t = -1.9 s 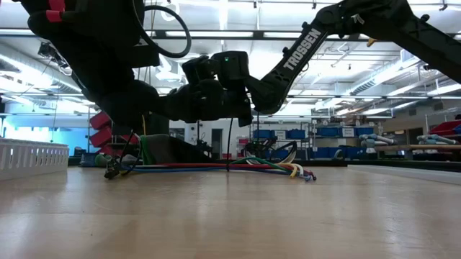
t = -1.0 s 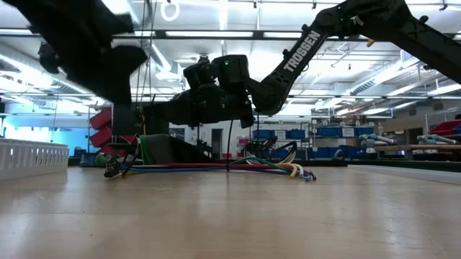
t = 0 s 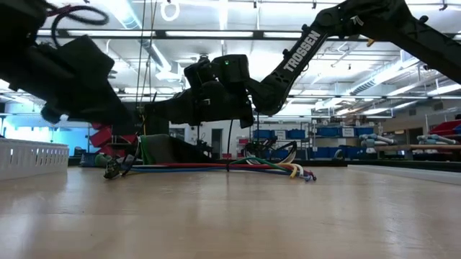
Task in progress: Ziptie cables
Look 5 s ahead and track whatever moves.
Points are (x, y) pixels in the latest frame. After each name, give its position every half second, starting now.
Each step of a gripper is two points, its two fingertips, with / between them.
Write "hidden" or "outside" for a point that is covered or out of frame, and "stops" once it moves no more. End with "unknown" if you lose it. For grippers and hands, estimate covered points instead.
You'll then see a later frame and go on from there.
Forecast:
robot's left gripper: (123, 123)/(130, 120) (134, 126)/(142, 127) (139, 128)/(148, 128) (140, 133)/(144, 133) (141, 141)/(145, 141) (141, 143)/(144, 144) (146, 135)/(149, 138) (152, 129)/(155, 131) (152, 133)/(152, 133) stops

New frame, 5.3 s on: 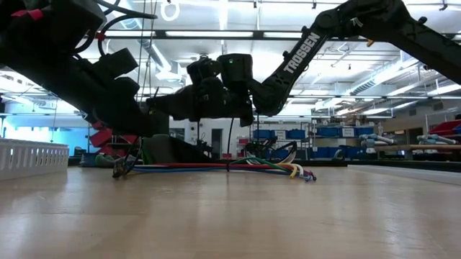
multicolored cable bundle: (213, 168) (214, 167) (214, 167) (212, 167) (208, 167) (204, 167) (201, 167) (196, 165) (190, 153) (147, 143) (140, 144)
black zip tie: (140, 137) (140, 135) (142, 132) (142, 131) (139, 130) (136, 128) (133, 131) (121, 137) (140, 60) hidden hidden
black zip tie: (228, 138) (229, 138) (229, 138) (230, 138) (229, 138) (229, 137) (229, 136) (226, 138) (220, 154) (173, 148) (164, 146)
robot's left gripper: (151, 136)/(151, 136) (150, 136)/(151, 136) (150, 137)/(150, 137) (147, 140)/(147, 140) (137, 152)/(137, 152) (122, 163)/(122, 163) (119, 165)/(119, 165) (123, 163)/(123, 163) (157, 77)/(157, 77) (118, 2)/(118, 2) (109, 13)/(109, 13)
robot's right gripper: (148, 97)/(148, 97) (153, 98)/(153, 98) (155, 96)/(155, 96) (159, 90)/(159, 90) (163, 83)/(163, 83) (168, 74)/(168, 74) (174, 73)/(174, 73) (193, 37)/(192, 39) outside/(229, 5) outside outside

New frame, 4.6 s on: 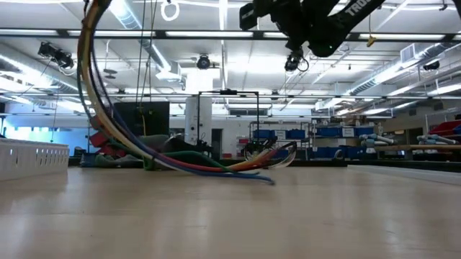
multicolored cable bundle: (137, 141) (141, 145) (145, 149) (149, 153) (147, 156) (144, 159) (138, 165) (134, 170) stops
black zip tie: hidden hidden hidden hidden hidden (88, 49) (45, 98) (7, 167) stops
black zip tie: (161, 146) (165, 146) (168, 145) (171, 145) (167, 146) (167, 140) (169, 124) (167, 117) stops
robot's left gripper: (109, 7)/(109, 7) (108, 13)/(108, 13) (119, 22)/(119, 22) (119, 20)/(119, 20) (120, 21)/(120, 21) (117, 24)/(117, 24) (93, 30)/(92, 26) outside outside outside outside
robot's right gripper: outside (245, 8)/(231, 18) (119, 39)/(104, 36) outside outside (133, 101)/(124, 98) (203, 80)/(199, 82) (226, 71)/(223, 75) (225, 70)/(221, 73) stops

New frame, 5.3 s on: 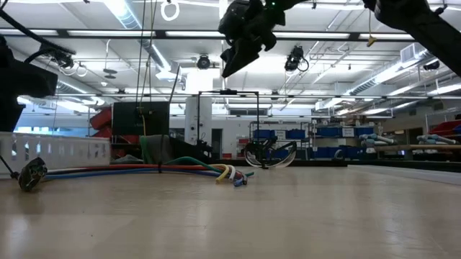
black zip tie: (7, 167) (7, 167) (7, 167) (7, 167) (10, 167) hidden hidden (37, 131) (35, 115) (33, 103) (33, 101)
white slotted wire duct: (48, 153) (72, 39) (119, 23) (202, 78) (205, 119) (209, 140) (207, 143) (206, 146) (207, 159) (207, 164) (207, 164)
robot's left gripper: outside (90, 52)/(90, 52) outside (277, 74)/(277, 74) (291, 126)/(291, 126) (284, 148)/(284, 148) (238, 167)/(238, 167) (263, 153)/(263, 153) (265, 151)/(268, 151) (227, 63)/(227, 62) (119, 82)/(124, 81)
robot's right gripper: (226, 73)/(222, 76) (257, 2)/(253, 6) outside outside outside/(285, 2) outside/(283, 5) outside/(282, 1) outside/(280, 1) outside/(280, 0) outside/(281, 1) outside

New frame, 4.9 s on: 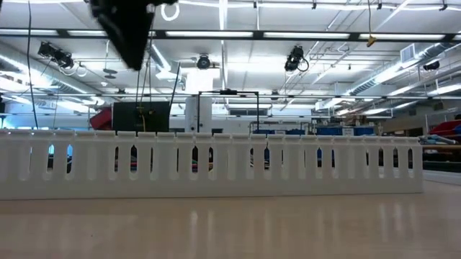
multicolored cable bundle: (134, 170) (134, 170) (134, 170) (148, 163) (176, 112) (189, 84) (202, 56) (204, 68) (208, 66) (207, 63) (219, 54)
black zip tie: (33, 101) (33, 104) (32, 101) (33, 97) (94, 37) hidden hidden hidden hidden hidden hidden
black zip tie: (167, 117) (167, 117) (167, 117) (175, 121) (230, 104) (209, 94) (187, 83) (223, 74) (220, 74) (221, 71) (230, 54)
robot's left gripper: (135, 67)/(139, 69) (69, 119)/(86, 115) (62, 161)/(78, 160) (84, 167)/(85, 168) (136, 76)/(136, 76) outside outside (172, 5)/(172, 5) (176, 5)/(176, 5) (176, 3)/(176, 3) outside
robot's right gripper: outside outside/(283, 3) (284, 41)/(279, 47) (281, 46)/(277, 52) (299, 62)/(295, 69) (255, 55)/(250, 65) (198, 58)/(203, 69) (204, 100)/(214, 106) (195, 76)/(202, 87) (200, 93)/(209, 99) (210, 90)/(211, 90)

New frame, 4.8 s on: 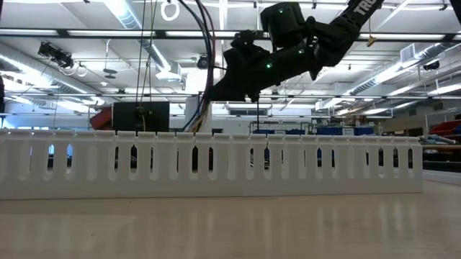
multicolored cable bundle: (207, 61) (245, 39) (292, 8) (252, 11) (256, 16) (274, 24) (288, 34) (288, 39) (288, 46) (276, 46) (291, 23)
black zip tie: hidden hidden hidden (52, 7) (72, 7) (89, 6) hidden hidden hidden hidden hidden
black zip tie: (222, 68) (238, 39) hidden (329, 13) (320, 5) (338, 11) (336, 17) (330, 22) (323, 25) (304, 27) hidden
white slotted wire duct: (207, 164) (207, 164) (207, 164) (206, 164) (201, 164) (200, 164) (200, 164) (200, 164) (200, 164) (189, 164) (180, 164)
robot's left gripper: outside outside outside (132, 25)/(132, 25) (147, 13)/(147, 13) (153, 7)/(153, 7) (166, 7)/(166, 7) (169, 14)/(169, 14) (163, 9)/(163, 9) outside outside
robot's right gripper: (204, 97)/(206, 98) (252, 38)/(252, 38) outside (399, 18)/(398, 18) outside/(359, 5) outside (408, 85)/(390, 59) outside (326, 59)/(331, 43) (299, 89)/(305, 69) (296, 63)/(296, 62)

